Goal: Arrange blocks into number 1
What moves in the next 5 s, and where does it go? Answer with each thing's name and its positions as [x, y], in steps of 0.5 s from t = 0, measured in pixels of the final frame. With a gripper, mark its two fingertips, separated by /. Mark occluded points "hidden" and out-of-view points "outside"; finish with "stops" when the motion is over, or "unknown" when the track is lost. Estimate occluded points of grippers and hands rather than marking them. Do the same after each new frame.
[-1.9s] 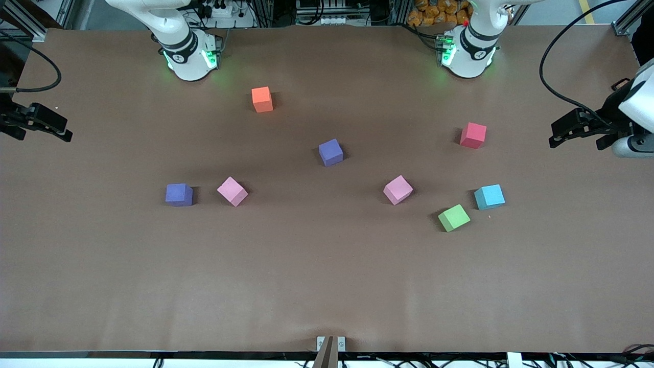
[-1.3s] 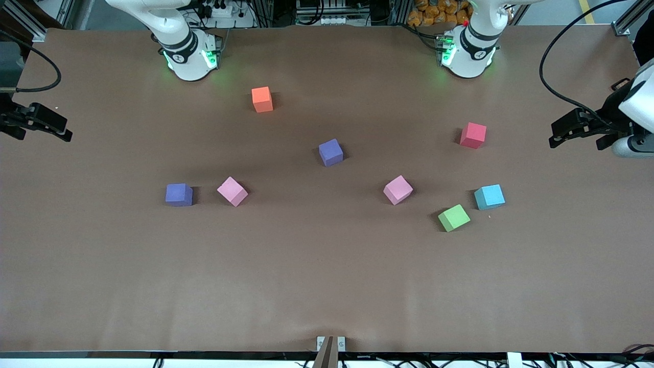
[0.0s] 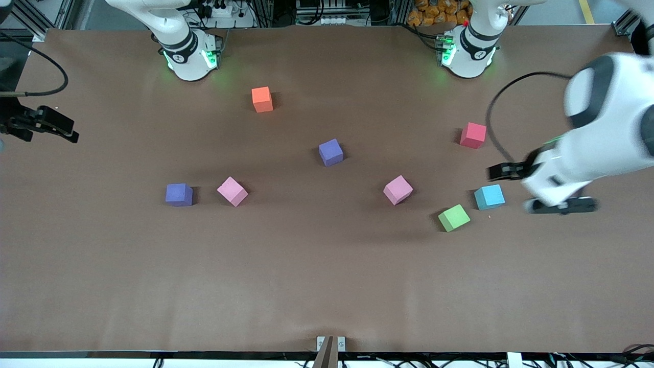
purple block: [330, 152] [330, 152] [330, 152] hidden hidden hidden hidden hidden [322, 173] [319, 170] [316, 167]
robot's left gripper: [494, 178]/[531, 176] [407, 173]/[440, 167] [341, 164]/[368, 153] [326, 166]/[350, 152] [318, 162]/[341, 148] [318, 159]/[340, 145] [317, 154]/[336, 143] [321, 161]/[336, 151] [312, 166]/[328, 163] [308, 164]/[324, 163] [307, 161]/[323, 160]
robot's right gripper: [34, 138]/[76, 139] [94, 168]/[130, 166] [163, 191]/[193, 179] [193, 203]/[215, 184] [207, 198]/[227, 181] [211, 198]/[231, 180] [219, 199]/[238, 181] [223, 199]/[242, 181] [223, 199]/[242, 181] [227, 198]/[239, 186] [229, 195]/[244, 186]

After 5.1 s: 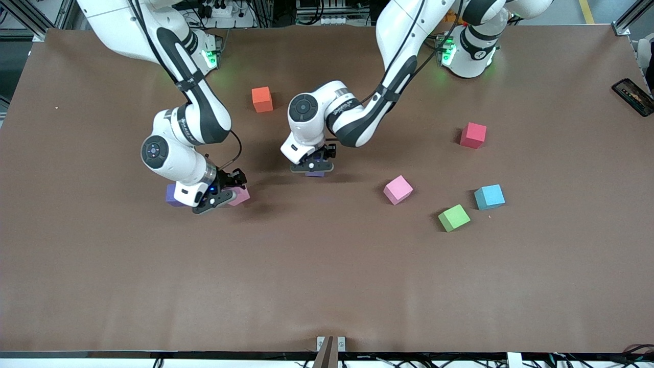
pink block: [237, 193] [241, 193] [244, 193] [254, 194] [283, 195] [303, 189] [316, 183] [316, 180] stops
pink block: [398, 189] [398, 189] [398, 189] [398, 189] [398, 189] [398, 189] [398, 189] [398, 189] [396, 189] [381, 177] [351, 151]
robot's left gripper: [306, 160]/[323, 159] [297, 154]/[322, 153] [300, 150]/[326, 148] [331, 158]/[358, 152] [382, 187]/[404, 170] [386, 197]/[402, 177] [389, 195]/[406, 175] [391, 200]/[409, 182] [391, 199]/[405, 186] [378, 190]/[391, 180] [333, 143]/[350, 137]
robot's right gripper: [228, 194]/[243, 187] [233, 189]/[249, 189] [239, 192]/[255, 192] [243, 191]/[259, 190] [274, 194]/[291, 192] [298, 185]/[315, 183] [307, 182]/[324, 180] [308, 176]/[326, 175] [279, 192]/[306, 192] [208, 204]/[236, 208] [164, 204]/[190, 204]

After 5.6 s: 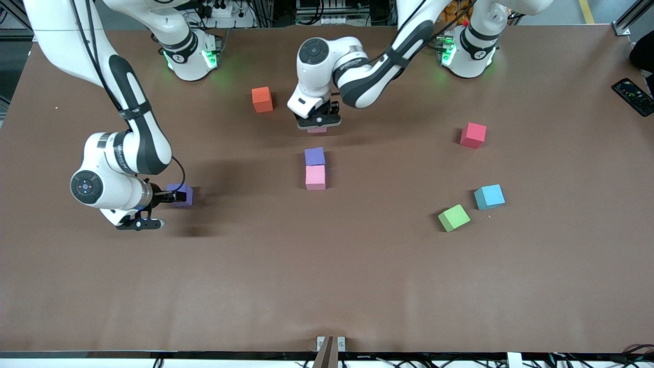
pink block: [318, 122] [315, 131] [317, 139] [318, 142] [317, 143] [316, 143] [316, 143] [316, 143] hidden [316, 143] [316, 143]
purple block: [179, 194] [179, 194] [180, 195] [192, 201] [216, 212] [237, 215] [258, 219] [265, 219] [277, 217] [299, 213] [311, 206]
robot's left gripper: [307, 124]/[324, 122] [304, 133]/[321, 131] [308, 139]/[324, 137] [310, 146]/[327, 144] [309, 146]/[326, 145] [306, 146]/[323, 144] [303, 146]/[328, 144] [303, 143]/[329, 140] [329, 165]/[357, 157] [411, 204]/[436, 190] [442, 212]/[465, 195]
robot's right gripper: [156, 199]/[182, 199] [161, 198]/[186, 197] [169, 194]/[189, 193] [178, 201]/[195, 199] [205, 209]/[223, 207] [228, 212]/[245, 211] [250, 218]/[267, 216] [254, 217]/[271, 216] [268, 215]/[285, 214] [293, 210]/[310, 209] [309, 200]/[325, 199]

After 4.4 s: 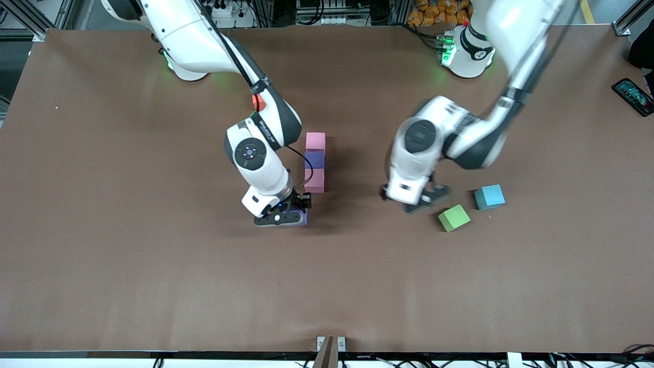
purple block: [296, 215] [307, 208] [314, 203] stops
green block: [454, 218] [454, 218] [454, 218] [454, 218] [454, 218] [455, 218] [437, 207] hidden hidden [320, 97] [319, 108]
robot's left gripper: [390, 198]/[416, 184] [440, 211]/[463, 195] [440, 214]/[462, 198] [448, 220]/[470, 204] [446, 223]/[467, 208] [448, 224]/[465, 212] [438, 218]/[453, 209] [379, 174]/[395, 167] [320, 108]/[336, 105] [314, 97]/[329, 95] [313, 111]/[329, 109]
robot's right gripper: [287, 212]/[304, 211] [308, 202]/[325, 201] [307, 200]/[323, 199] [305, 199]/[323, 198] [302, 196]/[325, 195] [290, 198]/[316, 199] [215, 195]/[247, 199] [158, 177]/[192, 182] [122, 166]/[158, 171] [81, 169]/[120, 172] [42, 159]/[82, 162]

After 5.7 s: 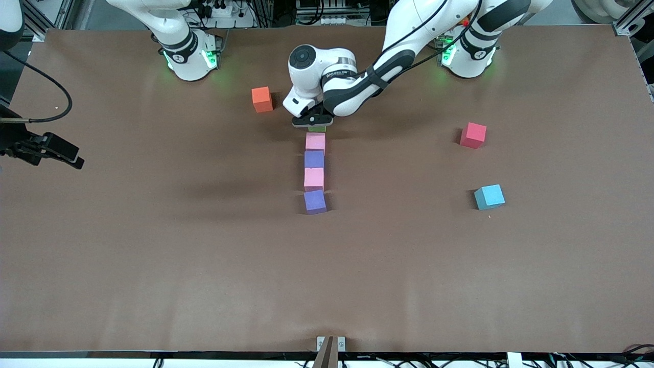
robot's left gripper: [308, 121]/[324, 120] [308, 126]/[324, 125] [307, 131]/[323, 130] [306, 132]/[321, 131] [302, 131]/[327, 129] [298, 125]/[324, 122] [317, 152]/[344, 144] [401, 207]/[431, 192] [446, 211]/[478, 197] [494, 191]/[528, 179] [505, 169]/[541, 160]

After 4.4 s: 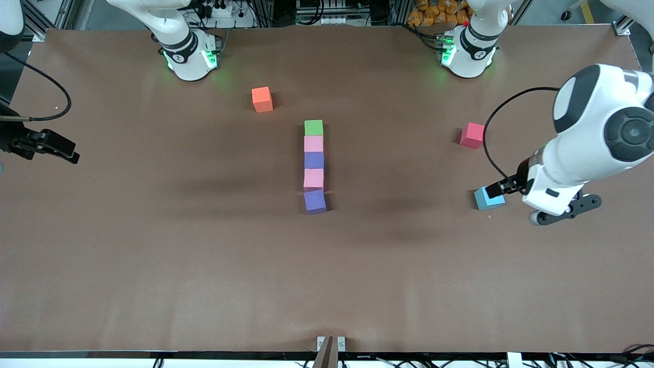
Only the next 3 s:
robot's left gripper: [492, 193]/[526, 181] [504, 172]/[540, 163] [523, 138]/[563, 132] [539, 129]/[584, 130] [540, 126]/[585, 127] [538, 123]/[582, 124] [535, 122]/[579, 124]

